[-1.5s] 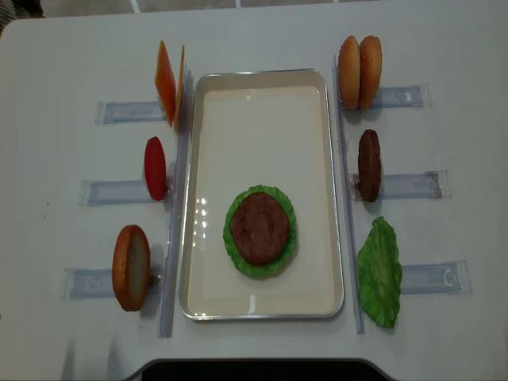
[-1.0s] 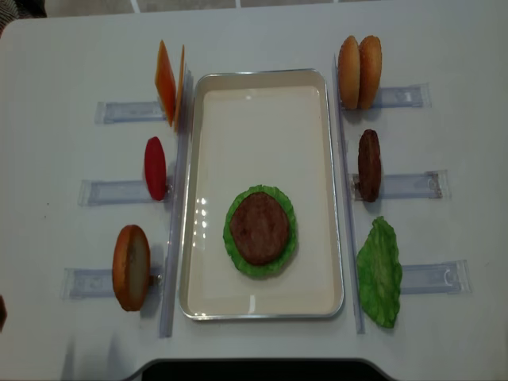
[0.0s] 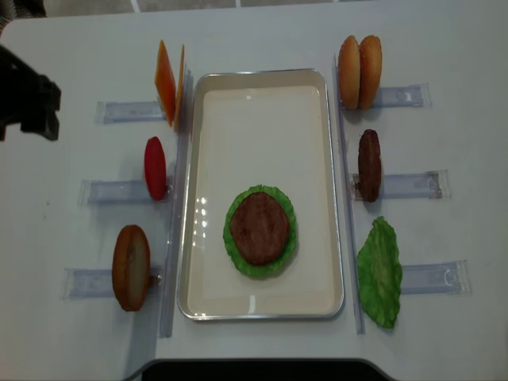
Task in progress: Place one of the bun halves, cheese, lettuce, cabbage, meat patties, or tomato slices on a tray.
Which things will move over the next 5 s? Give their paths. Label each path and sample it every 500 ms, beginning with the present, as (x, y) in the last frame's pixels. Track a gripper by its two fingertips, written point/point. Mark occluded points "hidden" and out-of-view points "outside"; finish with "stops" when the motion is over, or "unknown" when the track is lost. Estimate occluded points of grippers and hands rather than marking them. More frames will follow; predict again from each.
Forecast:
black robot gripper: (2, 141)/(55, 141) (30, 102)/(78, 100) (59, 63)/(102, 60) (67, 53)/(109, 49) (69, 53)/(111, 48) (99, 58)/(140, 54) (137, 64)/(179, 62) (148, 68)/(189, 67) (160, 74)/(199, 71) (166, 83)/(203, 80) (167, 86)/(199, 84)

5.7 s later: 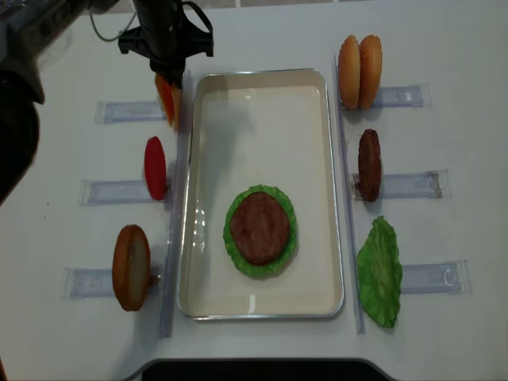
orange cheese slice: (177, 87) (182, 65) (212, 73) (236, 136) (246, 175) (255, 193) (260, 211) (256, 215) (255, 218) (255, 225) (251, 229)
black robot gripper: (175, 86)/(180, 86) (178, 56)/(184, 56) (204, 71)/(210, 68) (224, 139)/(230, 135) (233, 181)/(239, 177) (242, 198)/(246, 196) (247, 213)/(252, 210) (245, 217)/(249, 215) (244, 220)/(249, 218) (242, 226)/(248, 224) (234, 227)/(244, 220)

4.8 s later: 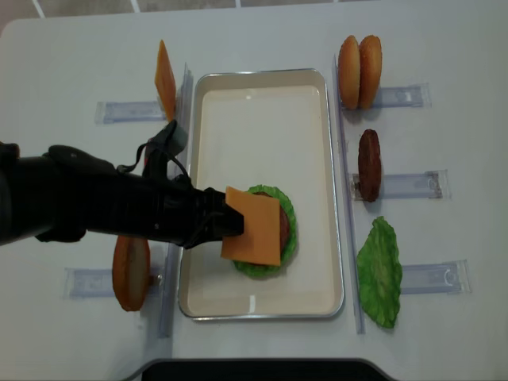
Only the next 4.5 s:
black robot gripper: (237, 228)/(244, 225) (231, 217)/(245, 206) (208, 177)/(223, 167) (121, 165)/(132, 157) (79, 204)/(88, 198) (63, 271)/(71, 268) (40, 336)/(52, 294) (14, 375)/(28, 301) (5, 379)/(18, 304) (4, 379)/(16, 304)

